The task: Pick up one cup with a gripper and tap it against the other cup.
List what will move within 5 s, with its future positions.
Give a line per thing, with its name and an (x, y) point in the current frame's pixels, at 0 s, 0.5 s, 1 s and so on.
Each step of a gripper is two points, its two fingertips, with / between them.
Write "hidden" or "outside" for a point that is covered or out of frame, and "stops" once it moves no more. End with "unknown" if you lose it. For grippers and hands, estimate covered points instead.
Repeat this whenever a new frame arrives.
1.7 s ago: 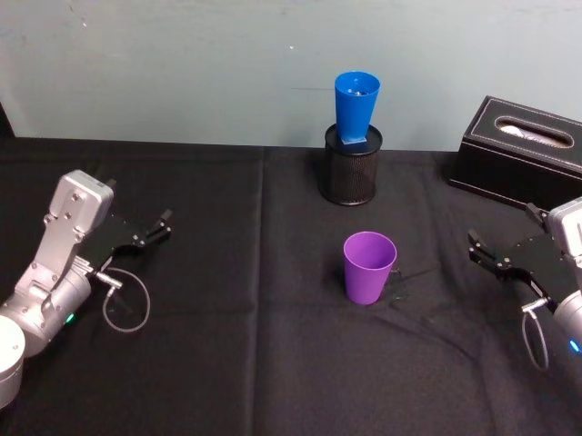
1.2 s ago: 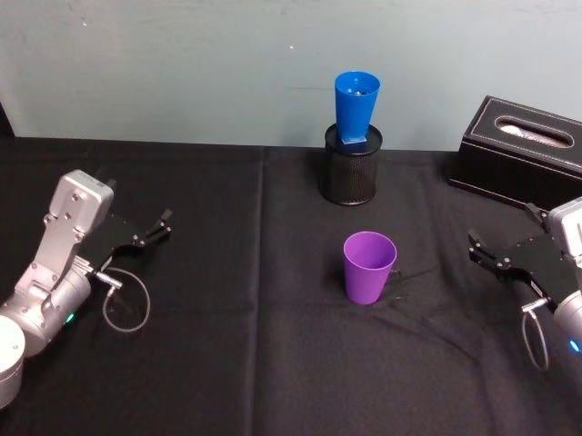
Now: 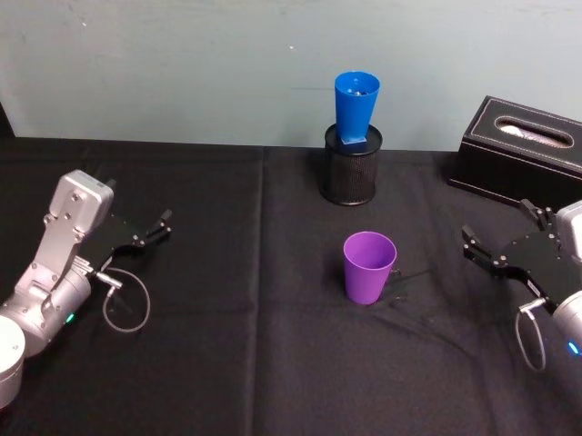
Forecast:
robot's right gripper: (466, 231)/(521, 205) (443, 275)/(492, 246) (408, 303)/(451, 270) (383, 296)/(423, 263) (366, 290)/(405, 257) (350, 278)/(388, 245) (341, 272)/(379, 238) (340, 269)/(378, 236) (340, 270)/(378, 237) (344, 265)/(373, 240) (344, 264)/(372, 240)

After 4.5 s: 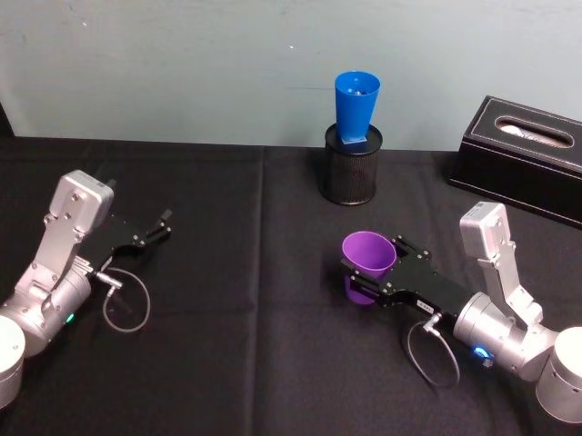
purple plastic cup: (367, 266) (365, 265) (370, 233) (376, 183) (375, 164) (374, 161) stops
robot's right gripper: (344, 265)/(373, 240) (344, 264)/(372, 240) (350, 234)/(379, 210) (352, 173)/(382, 150) (351, 156)/(380, 133) stops

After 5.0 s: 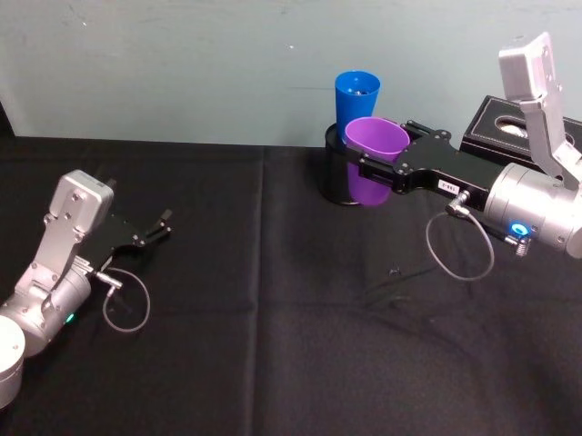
purple plastic cup: (374, 159) (374, 159) (374, 159) (374, 159) (373, 154) (371, 146) (370, 136) (370, 125) (370, 116) (369, 109) (366, 101)
robot's right gripper: (349, 152)/(379, 129) (349, 152)/(379, 129) (349, 152)/(379, 129) (349, 152)/(379, 129) (349, 152)/(379, 129) (348, 149)/(377, 126) (346, 124)/(375, 106) (344, 115)/(374, 98) (349, 104)/(379, 88) (346, 96)/(377, 82) (345, 89)/(375, 74)

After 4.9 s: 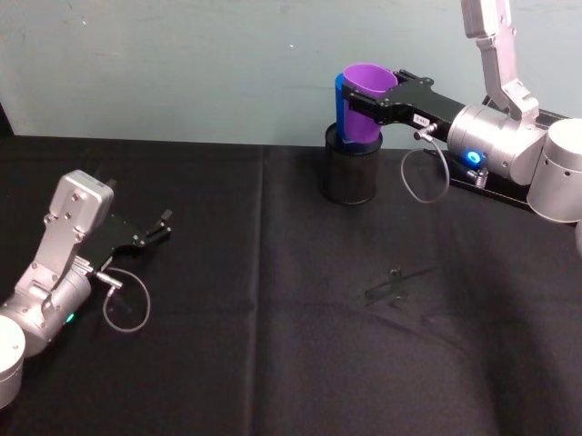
purple plastic cup: (366, 102) (366, 98) (366, 96) (365, 93) (365, 91) (364, 92) (365, 87) stops
robot's right gripper: (345, 90)/(375, 75) (344, 87)/(375, 72) (343, 85)/(373, 72) (344, 79)/(374, 66) (343, 78)/(374, 66) (342, 78)/(372, 66) (344, 74)/(374, 62) stops

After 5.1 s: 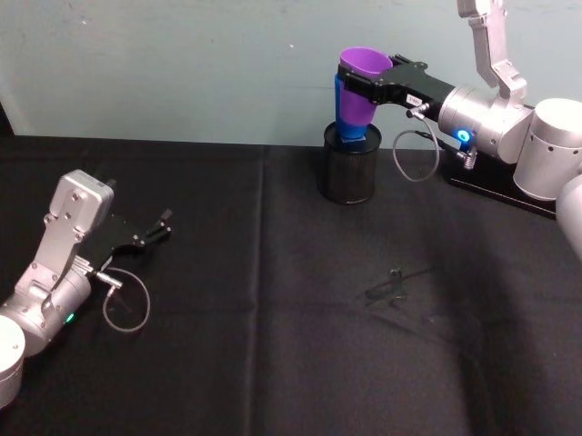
purple plastic cup: (363, 84) (363, 84) (363, 84) (363, 84) (360, 89) (363, 108) (366, 133) (363, 158) (361, 168) (360, 172) (360, 175)
robot's right gripper: (341, 72)/(371, 60) (341, 72)/(371, 60) (341, 72)/(371, 60) (341, 72)/(371, 60) (338, 74)/(368, 61) (341, 97)/(369, 82) (344, 123)/(370, 105) (339, 154)/(364, 129) (338, 164)/(363, 140) stops

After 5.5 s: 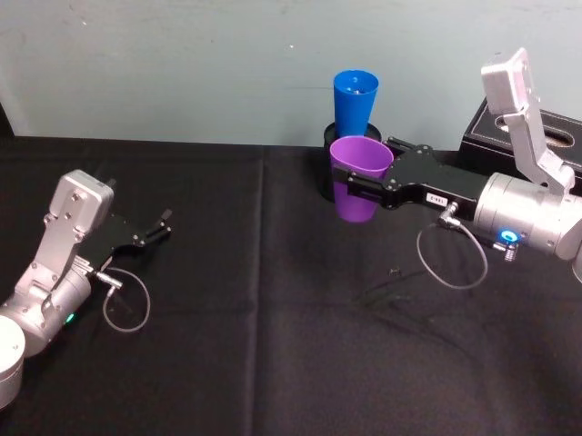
purple plastic cup: (359, 177) (361, 199) (361, 218) (360, 233) (360, 247) (359, 260) (358, 264) (358, 269) stops
robot's right gripper: (336, 172)/(361, 147) (337, 197)/(362, 171) (339, 214)/(363, 187) (337, 239)/(361, 211) (336, 254)/(359, 226) (338, 261)/(360, 233) (337, 270)/(359, 242) stops

